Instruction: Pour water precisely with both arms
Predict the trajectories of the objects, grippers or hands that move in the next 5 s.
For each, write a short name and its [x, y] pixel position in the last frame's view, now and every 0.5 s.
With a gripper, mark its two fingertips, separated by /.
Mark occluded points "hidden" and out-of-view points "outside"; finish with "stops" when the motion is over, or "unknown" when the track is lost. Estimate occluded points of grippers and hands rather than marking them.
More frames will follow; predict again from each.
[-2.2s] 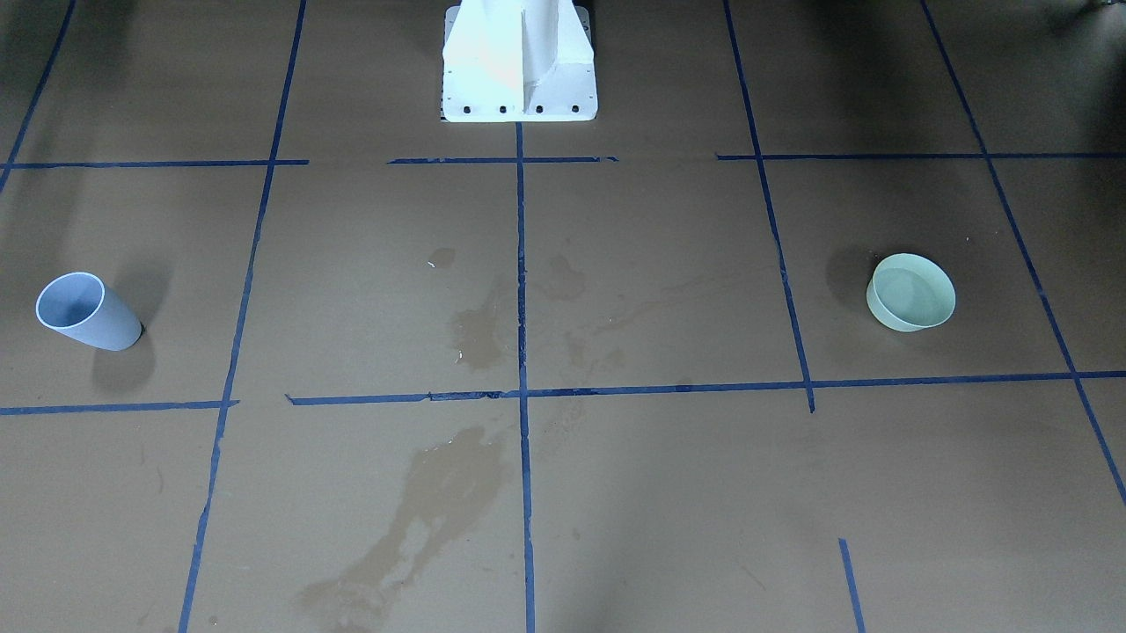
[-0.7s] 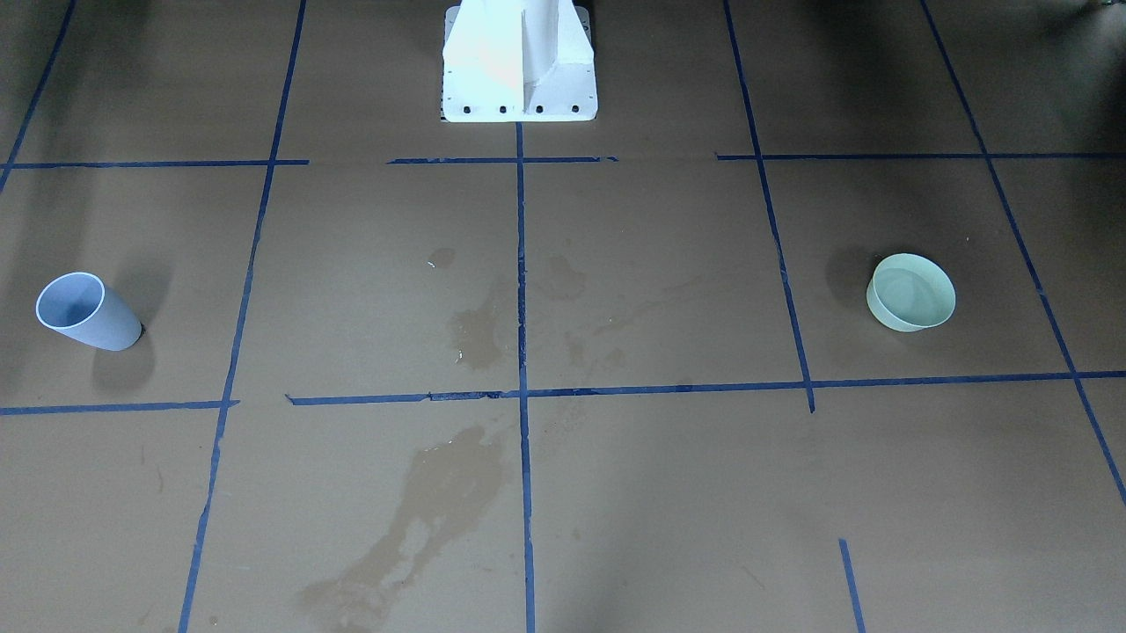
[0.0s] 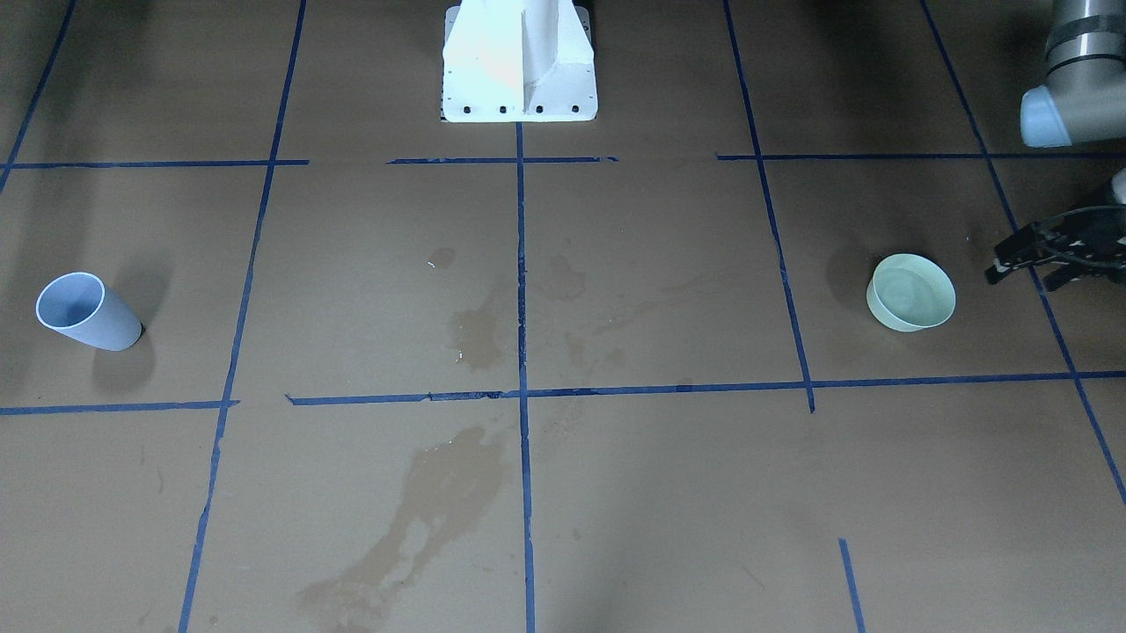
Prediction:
pale green bowl: [911, 292] [910, 292] [908, 292] [842, 301] [775, 310] [709, 320] [647, 316] [586, 312] [525, 308] stops
robot's left gripper: [1046, 288]/[991, 281] [971, 299]/[921, 297] [930, 301]/[909, 300] [915, 302]/[913, 302] [874, 317]/[873, 317] [736, 331]/[734, 331] [610, 315]/[609, 315] [567, 317]/[566, 317] [558, 313]/[555, 313] [580, 309]/[533, 311] [647, 298]/[587, 299]

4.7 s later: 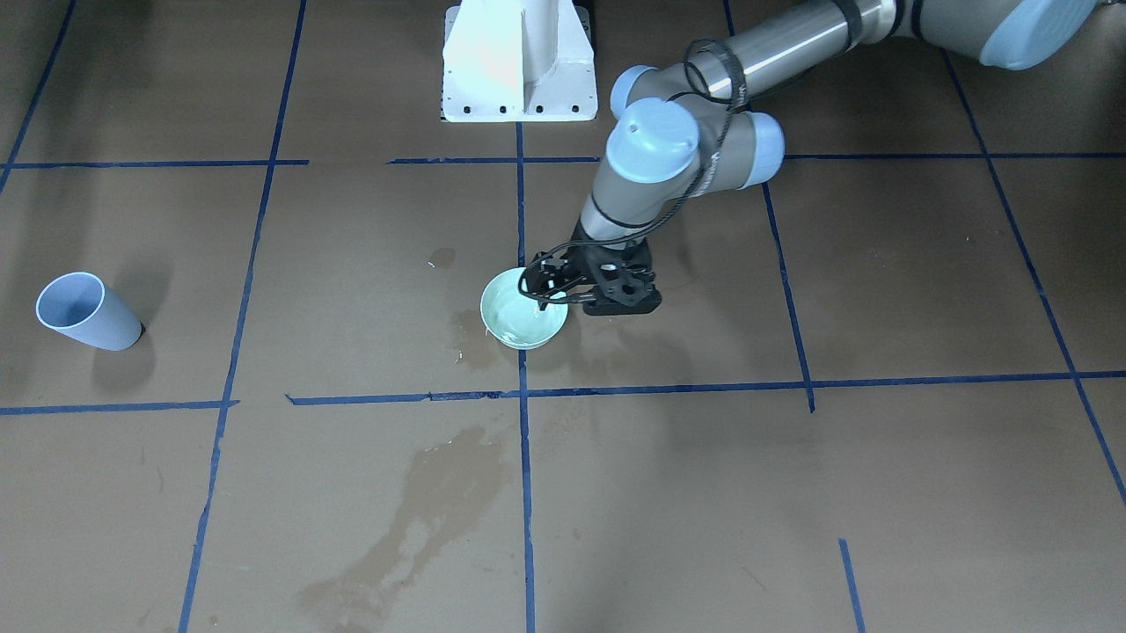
robot's left gripper: [599, 306]/[540, 308] [681, 294]/[620, 293] [722, 293]/[660, 289] stops
robot's right gripper: outside outside outside [46, 206]/outside [101, 232]/[23, 243] [131, 266]/[57, 275] [142, 287]/[69, 299] [121, 303]/[48, 312] [129, 321]/[56, 329] [129, 331]/[57, 338] [139, 338]/[66, 345]

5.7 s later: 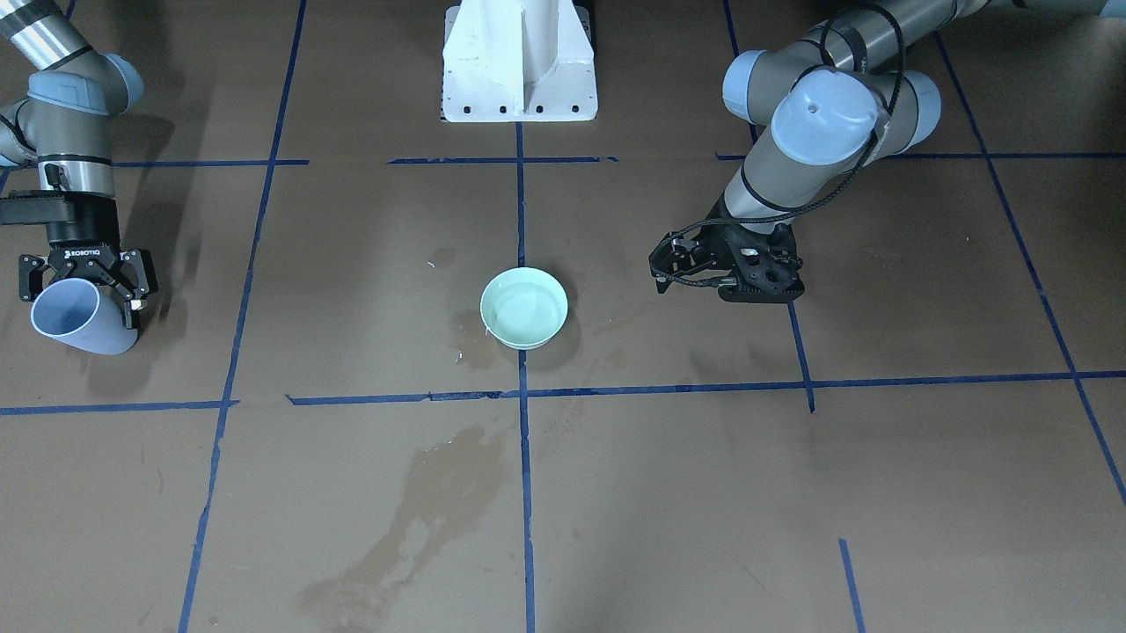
light blue cup: [83, 316] [81, 319] [79, 322] [161, 331] [244, 340] [330, 337] [400, 311] [418, 294] [427, 290] [434, 288] [436, 285]
robot's right gripper: [127, 341]/[53, 347] [120, 345]/[54, 351] [115, 352]/[52, 359] [201, 363]/[134, 376] [281, 372]/[213, 388] [370, 371]/[304, 382] [429, 335]/[373, 337] [440, 321]/[393, 317] [443, 320]/[406, 313] [450, 317]/[420, 308] [447, 315]/[423, 304]

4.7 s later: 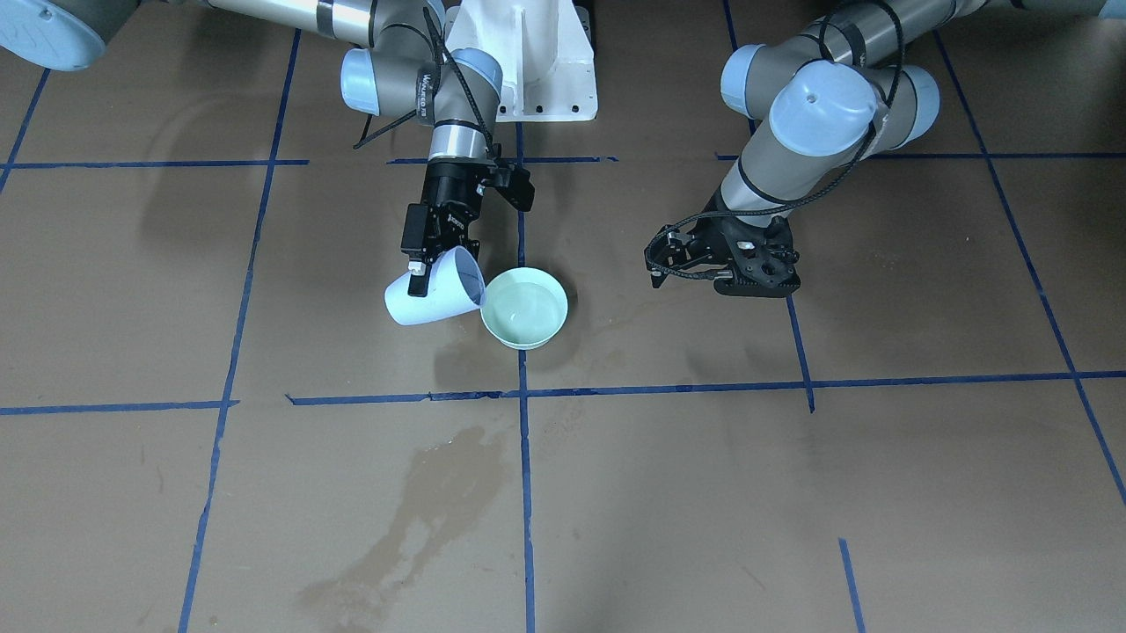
light blue cup: [436, 287] [436, 285] [437, 282] [438, 280] [440, 279] [443, 277] [445, 276] [446, 270] [448, 264] [435, 261] [391, 263]
robot's right gripper: [450, 316]/[422, 307] [446, 314]/[424, 303] [445, 309]/[429, 297] [443, 308]/[432, 295] [444, 307]/[436, 295] [447, 305]/[442, 293] [451, 304]/[446, 291] [452, 304]/[446, 291] [455, 301]/[444, 290] [469, 287]/[432, 282] [464, 288]/[404, 292]

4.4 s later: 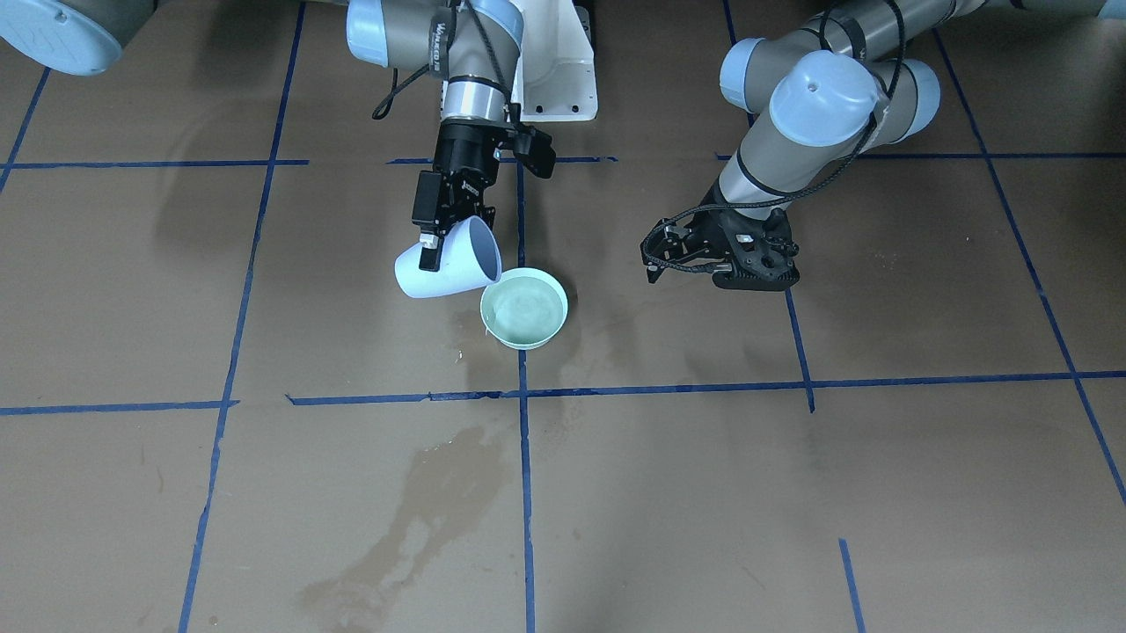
light blue cup: [449, 260] [404, 262] [359, 264] [229, 262] [160, 272] [124, 287] [89, 302] [81, 301] [80, 303] stops
robot's right gripper: [464, 290]/[436, 283] [473, 288]/[418, 289] [402, 296]/[336, 301] [271, 298]/[200, 305] [187, 311]/[117, 318] [147, 332]/[81, 341] [126, 331]/[61, 341] [119, 328]/[55, 339] stops

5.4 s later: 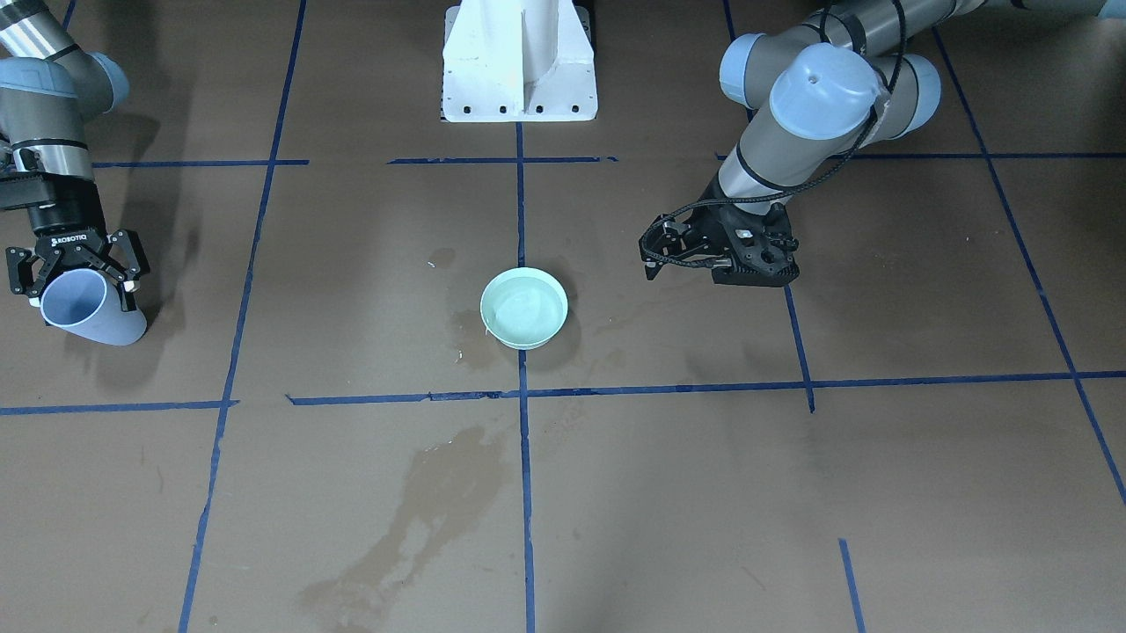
robot's left gripper: [709, 281]/[648, 277] [708, 278]/[647, 274] [707, 277]/[646, 273] [707, 276]/[646, 273] [707, 277]/[645, 274] [701, 276]/[640, 274] [686, 280]/[624, 279] [676, 285]/[613, 284] [655, 288]/[594, 289] [615, 292]/[555, 297] [586, 310]/[532, 317]
robot's right gripper: [122, 324]/[49, 338] [126, 301]/[58, 320] [106, 269]/[41, 291] [75, 246]/[11, 271] [0, 264]/outside outside outside outside outside outside outside

